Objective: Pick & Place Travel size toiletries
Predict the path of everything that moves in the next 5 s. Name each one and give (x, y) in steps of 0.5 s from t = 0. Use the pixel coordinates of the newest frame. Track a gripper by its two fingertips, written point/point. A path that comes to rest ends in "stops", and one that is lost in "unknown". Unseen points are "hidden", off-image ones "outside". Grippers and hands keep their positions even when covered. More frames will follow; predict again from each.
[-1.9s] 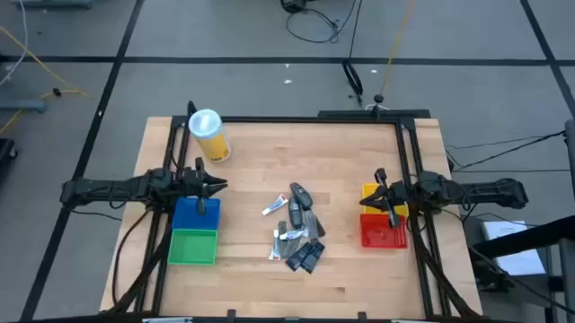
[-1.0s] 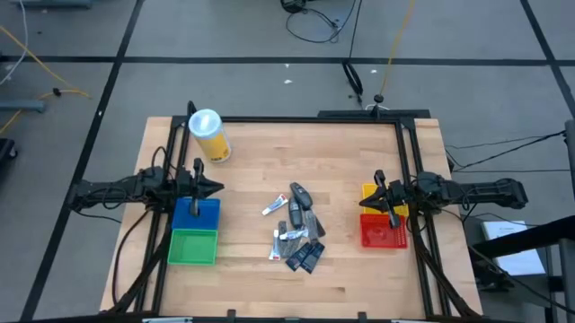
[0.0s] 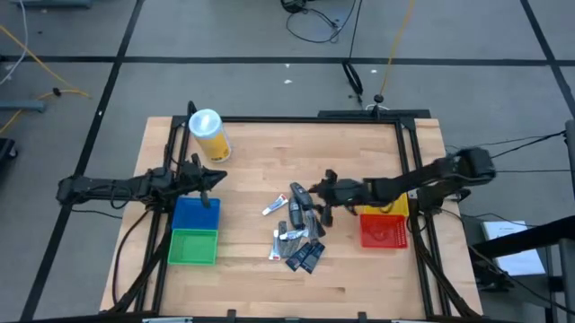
dark grey bottle: (301, 196) (299, 192) (300, 190) (314, 200) (314, 197) (315, 195) (336, 198) hidden hidden hidden hidden
robot's right gripper: (304, 205)/(306, 192) (298, 200)/(303, 186) (302, 194)/(304, 187) (333, 194)/(333, 194) (312, 200)/(315, 182) (313, 203)/(315, 189) (341, 205)/(342, 193) (384, 204)/(387, 193) (385, 205)/(388, 192) (386, 199)/(391, 184) (324, 199)/(326, 184)

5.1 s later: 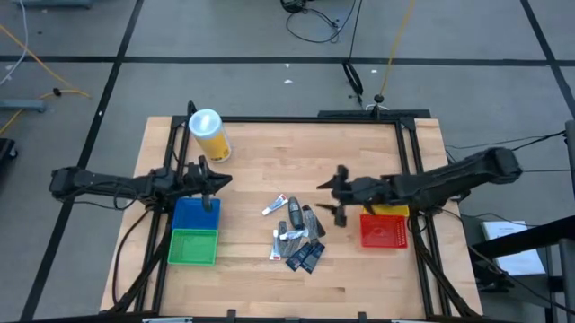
white toothpaste tube: (275, 205) (275, 205) (275, 205) (275, 205) (275, 205) (275, 205) (275, 206) (276, 206) (264, 207) (249, 207) hidden
robot's left gripper: (234, 178)/(234, 179) (254, 187)/(254, 188) (279, 199)/(279, 202) (281, 199)/(285, 211) (281, 199)/(286, 211) (277, 198)/(282, 209) (278, 201)/(283, 212) (278, 204)/(282, 214) (278, 209)/(279, 212) (259, 212)/(260, 214) (214, 217)/(214, 220)
robot's right gripper: (314, 203)/(316, 188) (304, 219)/(304, 205) stops

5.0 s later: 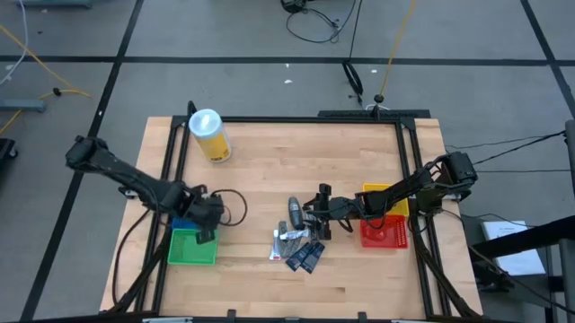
black comb: (314, 221) (314, 221) (314, 221) (314, 220) (314, 219) (316, 210) (316, 207) stops
robot's left gripper: (214, 217)/(214, 220) (207, 215)/(208, 220) (233, 209)/(235, 224) (277, 209)/(277, 227) (290, 198)/(292, 214) (299, 193)/(300, 209) (301, 180)/(302, 196) (313, 198)/(312, 213) (315, 179)/(317, 194) (315, 177)/(316, 191) (308, 188)/(309, 201)
robot's right gripper: (302, 219)/(303, 205) (302, 219)/(303, 205) (301, 219)/(302, 205) (315, 225)/(315, 211) (313, 222)/(314, 209) (317, 205)/(320, 192) (319, 222)/(319, 208) (323, 200)/(327, 187) (323, 224)/(323, 211) (320, 224)/(320, 215) (322, 205)/(324, 199)

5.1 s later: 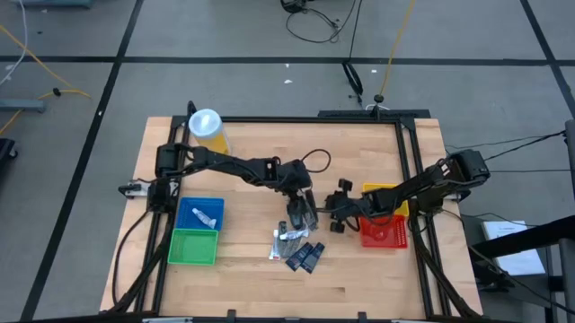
black comb: (313, 205) (311, 205) (319, 199) stops
robot's left gripper: (304, 188)/(306, 201) (295, 196)/(297, 210) (294, 199)/(297, 213) (301, 193)/(303, 207) (312, 195)/(313, 210) (312, 194)/(312, 208) (310, 183)/(313, 197) (309, 185)/(311, 198) (308, 186)/(311, 199) (308, 182)/(311, 196) (303, 182)/(307, 196)
robot's right gripper: (322, 207)/(323, 201) (310, 214)/(311, 208) (320, 206)/(321, 200) (320, 214)/(321, 208) (320, 228)/(319, 213) (321, 228)/(321, 213) (329, 223)/(327, 210) (322, 222)/(317, 212) (321, 222)/(318, 212) stops

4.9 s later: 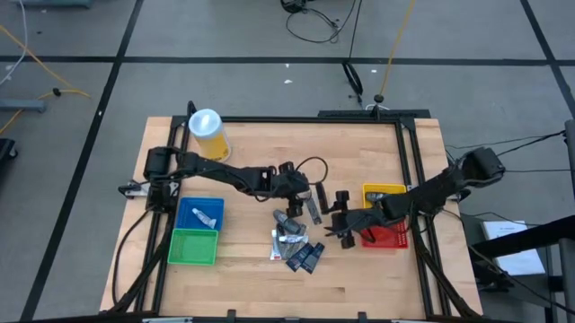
slim grey tube: (312, 208) (309, 208) (306, 207) (302, 207) (300, 204) (311, 193) stops
black comb: (322, 197) (323, 196) (325, 195) (326, 193) (326, 190) (330, 179) (334, 175) stops
robot's left gripper: (304, 183)/(307, 197) (309, 182)/(311, 196) (296, 190)/(298, 204) (298, 189)/(301, 203) (293, 192)/(293, 194) (299, 197)/(300, 197) (315, 178)/(315, 179) (315, 174)/(315, 174) (302, 184)/(302, 185) (308, 194)/(308, 195) (310, 199)/(310, 199)
robot's right gripper: (323, 226)/(322, 212) (317, 226)/(315, 213) (318, 213)/(318, 202) (320, 223)/(319, 211) (315, 213)/(315, 213) (319, 179)/(319, 179) (314, 207)/(314, 207) (313, 204)/(313, 204) (318, 205)/(318, 205) (322, 195)/(322, 193) (322, 201)/(326, 194)

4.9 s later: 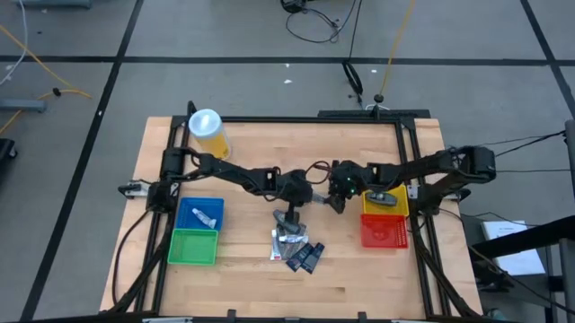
slim grey tube: (312, 196) hidden hidden hidden hidden (333, 206) hidden hidden hidden (379, 232) (379, 232)
robot's left gripper: (310, 201)/(310, 201) (310, 205)/(310, 205) (312, 202)/(312, 202) (311, 200)/(311, 200) (301, 185)/(301, 186) (290, 190)/(291, 191) stops
robot's right gripper: (322, 200)/(326, 193) (321, 202)/(324, 195) (318, 206)/(320, 199) (324, 203)/(324, 200) (326, 196)/(326, 196) (348, 213)/(348, 212) (405, 235)/(405, 235) (394, 234)/(394, 234) (390, 232)/(393, 223) (332, 212)/(332, 204) (332, 172)/(334, 170)

